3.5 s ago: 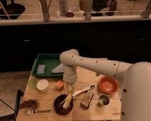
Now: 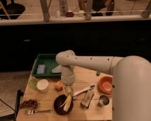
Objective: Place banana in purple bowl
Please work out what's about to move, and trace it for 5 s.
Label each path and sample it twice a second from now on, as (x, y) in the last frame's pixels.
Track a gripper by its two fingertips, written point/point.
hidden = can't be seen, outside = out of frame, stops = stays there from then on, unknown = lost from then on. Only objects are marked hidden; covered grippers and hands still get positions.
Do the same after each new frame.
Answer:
peeled banana: (68, 103) (67, 103) (68, 103) (66, 103) (63, 104) (63, 104) (64, 104) stops
robot's right gripper: (70, 98)/(68, 98) (70, 98)/(68, 98) (70, 98)/(68, 98) (69, 98)/(67, 98) (65, 99)/(63, 99) (66, 99)/(61, 100) (72, 99)/(55, 100) (73, 98)/(54, 100) (73, 99)/(54, 100) (72, 99)/(53, 101) (72, 99)/(53, 101)

